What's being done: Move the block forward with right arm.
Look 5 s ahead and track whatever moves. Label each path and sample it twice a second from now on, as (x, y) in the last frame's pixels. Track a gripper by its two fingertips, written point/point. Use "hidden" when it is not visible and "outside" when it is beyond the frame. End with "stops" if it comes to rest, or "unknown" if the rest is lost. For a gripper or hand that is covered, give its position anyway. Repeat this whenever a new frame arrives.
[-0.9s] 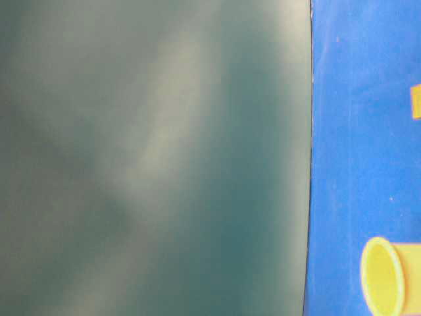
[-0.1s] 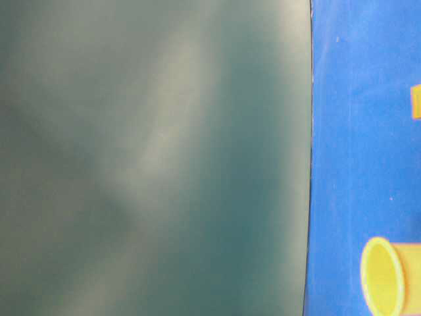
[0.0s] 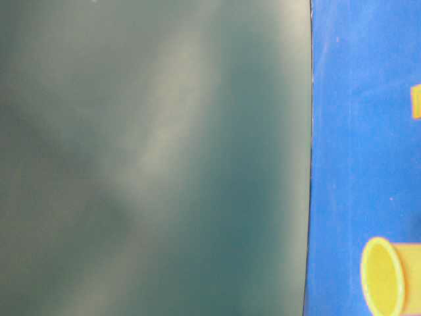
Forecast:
orange block: (419, 101) (419, 101) (419, 101) (419, 101) (419, 101) (419, 102) (419, 103) (368, 82) (307, 60) (209, 42) (184, 19)
black robot gripper: outside outside (267, 89)/(261, 98) (379, 93)/(359, 100) (420, 94)/(407, 104) (420, 96)/(414, 105) (420, 99)/(420, 106) (376, 79)/(367, 86) (320, 58)/(303, 67) (215, 40)/(203, 51) (190, 8)/(178, 27)

